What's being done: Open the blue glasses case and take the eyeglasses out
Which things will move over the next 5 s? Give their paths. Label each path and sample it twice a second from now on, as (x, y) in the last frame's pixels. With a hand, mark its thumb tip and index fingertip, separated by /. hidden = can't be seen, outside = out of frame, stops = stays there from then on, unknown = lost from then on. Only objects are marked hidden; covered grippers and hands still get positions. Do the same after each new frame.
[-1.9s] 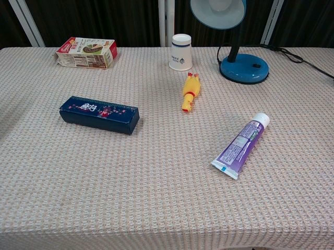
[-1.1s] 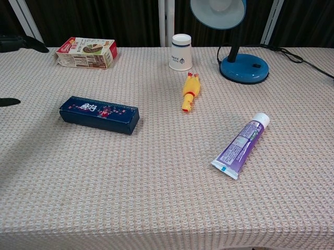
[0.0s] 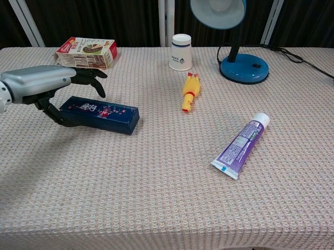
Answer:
blue glasses case: (99, 115) (99, 115) (99, 115) (101, 115) (103, 113) (103, 113) (106, 112) (107, 111) (107, 111) (107, 111) (113, 119)
five-fingered robot hand: (82, 123)/(104, 97) (85, 119)/(105, 99) (88, 117)/(105, 102) (89, 116)/(106, 102) (93, 110)/(106, 100) (96, 103)/(106, 99) (100, 89)/(112, 69) (94, 88)/(109, 55) (85, 114)/(106, 83) (93, 133)/(118, 111) (96, 140)/(115, 132)

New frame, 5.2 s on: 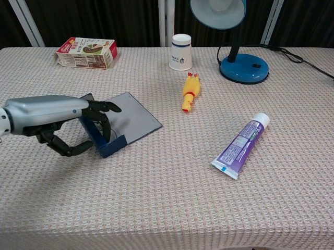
blue glasses case: (117, 123) (97, 129) (68, 128) (60, 126) (54, 127) (46, 125) (40, 123) stops
thin-framed eyeglasses: (102, 126) (86, 126) (56, 123) (48, 120) (44, 119) (41, 115) (40, 111) stops
five-fingered robot hand: (93, 143)/(108, 141) (56, 141)/(66, 145) (26, 135)/(32, 139) (15, 127)/(17, 133) (8, 124)/(10, 131) (3, 114)/(8, 121) (13, 94)/(20, 97) (36, 87)/(46, 80) (54, 102)/(57, 92) (51, 100)/(54, 94) (47, 99)/(49, 94)

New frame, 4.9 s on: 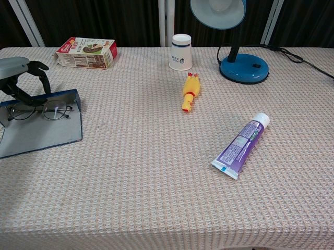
blue glasses case: (40, 123) (42, 120) (48, 110) (48, 111) (49, 113) (52, 115) stops
thin-framed eyeglasses: (39, 110) (42, 108) (47, 101) (42, 134) (40, 134) (40, 134) (40, 134) (40, 134) (40, 134) (39, 134) (36, 135)
five-fingered robot hand: (47, 99)/(49, 95) (49, 96)/(50, 91) (53, 84)/(55, 77) (54, 88)/(56, 80) (55, 92)/(58, 73) (44, 104)/(52, 59) (35, 126)/(46, 90) (41, 141)/(50, 113) (40, 142)/(47, 122) (39, 139)/(44, 128) (37, 137)/(40, 132)

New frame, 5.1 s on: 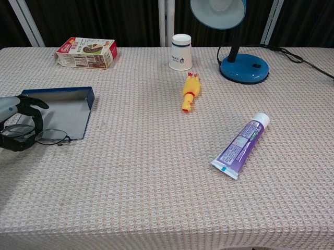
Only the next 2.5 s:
thin-framed eyeglasses: (35, 135) (38, 128) (54, 148) (59, 159) (59, 167) (59, 167)
five-fingered robot hand: (37, 136)/(40, 133) (39, 128)/(42, 126) (55, 148)/(59, 145) (61, 157)/(70, 154) (55, 152)/(73, 115) outside

